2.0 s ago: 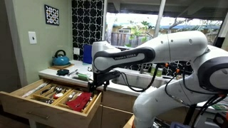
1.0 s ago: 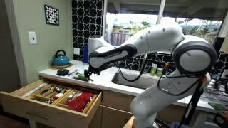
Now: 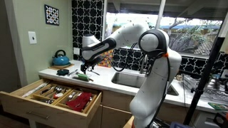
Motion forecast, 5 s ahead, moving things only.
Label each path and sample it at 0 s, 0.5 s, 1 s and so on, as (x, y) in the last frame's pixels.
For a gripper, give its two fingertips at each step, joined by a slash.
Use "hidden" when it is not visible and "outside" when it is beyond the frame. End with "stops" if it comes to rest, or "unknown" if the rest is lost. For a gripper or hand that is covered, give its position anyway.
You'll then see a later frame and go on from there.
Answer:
gripper: (93, 69)/(85, 74) (89, 72)/(84, 76) (86, 70)/(82, 75) (85, 70)/(82, 74) (86, 71)/(83, 74) (85, 72)/(83, 75) stops

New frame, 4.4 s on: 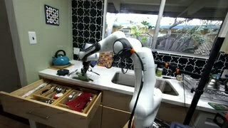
white sponge: (85, 75) (85, 75) (85, 75) (85, 74) (82, 72) (84, 68) (89, 67) (95, 72) (96, 75) (98, 76) (99, 76)
gripper: (85, 73)/(83, 76) (85, 74)/(83, 75) (85, 74)/(84, 74) (85, 74)/(84, 74) (83, 72)/(83, 72) (83, 68)/(83, 68) (92, 65)/(92, 65) (96, 71)/(96, 71) (98, 73)/(97, 74) (98, 69)/(94, 72) (93, 68)/(87, 71)

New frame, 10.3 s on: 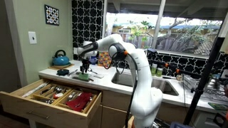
green sponge: (83, 76) (83, 76) (83, 76) (83, 76) (82, 74) (84, 69) (90, 63) (96, 66) (99, 71) (100, 74) (100, 74)
gripper: (86, 72)/(83, 74) (86, 73)/(84, 74) (85, 73)/(84, 74) (85, 74)/(83, 76) (84, 75)/(84, 75) (86, 64)/(85, 64) (91, 62)/(90, 62) (97, 65)/(97, 65) (99, 70)/(98, 70) (101, 71)/(99, 72) (101, 65)/(96, 69)

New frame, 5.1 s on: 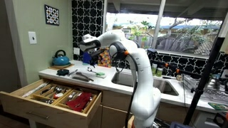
gripper: (102, 64)/(95, 67) (99, 62)/(92, 66) (96, 67)/(88, 70) (88, 79)/(78, 81) (88, 90)/(78, 93) (86, 92)/(76, 95) (83, 99)/(77, 101) (83, 99)/(79, 101) stops

